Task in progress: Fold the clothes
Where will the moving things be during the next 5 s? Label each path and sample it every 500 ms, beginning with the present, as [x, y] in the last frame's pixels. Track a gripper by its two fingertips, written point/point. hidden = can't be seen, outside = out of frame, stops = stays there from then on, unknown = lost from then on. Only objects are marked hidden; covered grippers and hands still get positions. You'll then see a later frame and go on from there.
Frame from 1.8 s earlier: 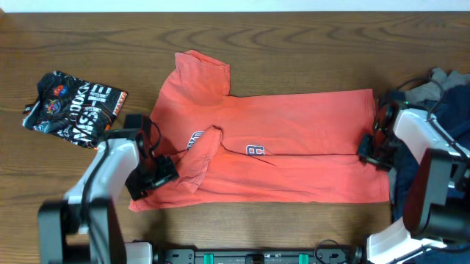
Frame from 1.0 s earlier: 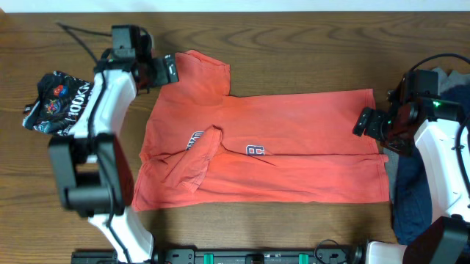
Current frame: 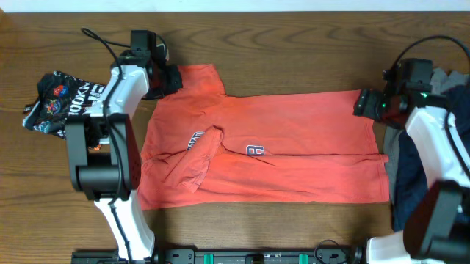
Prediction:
red t-shirt: [253, 145] [255, 147] [256, 155] [256, 163] [257, 171] [256, 172] [255, 174] [253, 175] [253, 175] [253, 175] [263, 170]
robot's left gripper: [176, 87]/[177, 86] [175, 102]/[176, 101] [175, 103]/[176, 103] [159, 118]/[160, 117] [159, 157]/[159, 157] [146, 167]/[147, 167] [136, 173]/[152, 168] [142, 164]/[158, 158] [149, 160]/[164, 154] stops
robot's right gripper: [355, 104]/[382, 113] [351, 87]/[374, 95] [362, 92]/[362, 92] [372, 104]/[372, 104] [387, 155]/[387, 155] [404, 170]/[404, 170] [395, 167]/[414, 174] [382, 159]/[405, 169] [366, 167]/[391, 179] [366, 172]/[376, 177] [380, 152]/[380, 152]

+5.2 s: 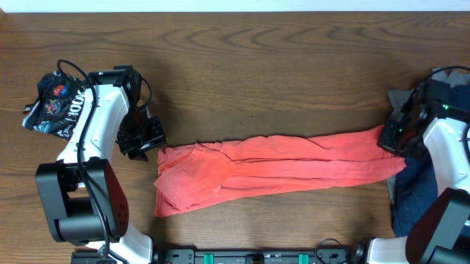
red t-shirt: [269, 167] [252, 170] [244, 171] [241, 171] [241, 170] [241, 170] [242, 168] [222, 153] [227, 149] [246, 157] [251, 158]
robot's left gripper: [149, 159]/[164, 152] [149, 158]/[164, 152] [149, 158]/[164, 151] [149, 158]/[164, 151] [144, 160]/[168, 151] [157, 185]/[183, 175] [180, 180]/[182, 180] [143, 137]/[144, 136] [204, 133]/[205, 133] [252, 146]/[255, 146] [257, 153]/[266, 155]
robot's right gripper: [387, 148]/[387, 148] [338, 146]/[338, 146] [294, 149]/[298, 149] [264, 154]/[284, 153] [295, 152]/[319, 153] [321, 147]/[347, 151] [321, 146]/[347, 151] [325, 148]/[351, 153] [331, 150]/[358, 156] stops

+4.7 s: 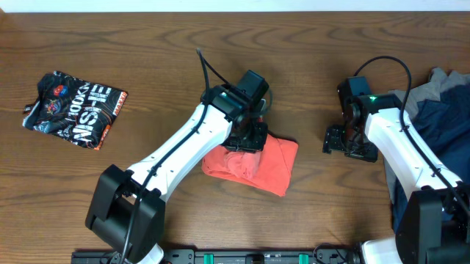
red t-shirt: [251, 160] [251, 157] [251, 155] [253, 155] [260, 151] [270, 145] [276, 144] [275, 145] [270, 150] stops
robot's left gripper: [255, 148]/[258, 149] [262, 162]/[278, 166] [205, 115]/[225, 114] [205, 117]/[227, 114] [219, 134]/[241, 134] [208, 165]/[226, 164] [216, 96]/[240, 98] [237, 119]/[259, 122] [217, 168]/[239, 169] [217, 125]/[249, 127] [245, 121]/[269, 128]
robot's right gripper: [330, 151]/[359, 157] [323, 142]/[353, 148] [272, 112]/[290, 109] [269, 153]/[283, 150] [285, 154]/[305, 152] [294, 137]/[320, 130] [291, 125]/[317, 122] [284, 167]/[304, 167] [312, 138]/[332, 141] [311, 145]/[336, 147] [312, 152]/[337, 154]

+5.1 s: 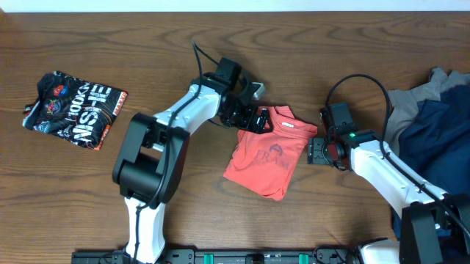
red t-shirt: [269, 152] [267, 146] [225, 114] [133, 96] [78, 97] [78, 104] [78, 111] [77, 111] stops
robot's left gripper: [251, 124]/[273, 130] [276, 140]/[276, 141] [220, 95]/[221, 95] [96, 67]/[97, 66] [45, 86]/[57, 77] [23, 98]/[46, 74] [71, 80]/[94, 60] [169, 127]/[200, 119] [159, 165]/[195, 161] [144, 144]/[187, 150] [117, 170]/[163, 181]
robot's right gripper: [312, 153]/[337, 155] [312, 155]/[338, 157] [312, 156]/[338, 158] [312, 156]/[338, 158] [312, 156]/[338, 158] [312, 158]/[339, 159] [307, 151]/[336, 154] [307, 156]/[338, 167] [321, 172]/[355, 185] [361, 155]/[402, 166] [365, 178]/[406, 190]

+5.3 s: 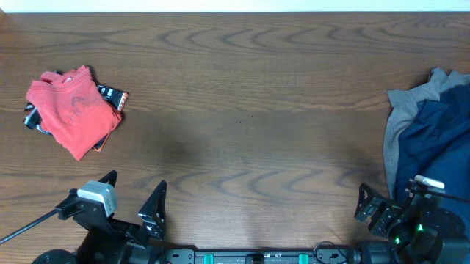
robot's left gripper: [118, 171]/[164, 181] [118, 171]/[164, 181] [118, 171]/[164, 181] [118, 171]/[164, 181] [118, 171]/[164, 181] [118, 173]/[164, 182] [114, 176]/[156, 173] [117, 154]/[157, 150] stops
robot's right gripper: [363, 185]/[404, 197] [362, 161]/[405, 166] [355, 142]/[397, 144] [346, 147]/[386, 147] stops

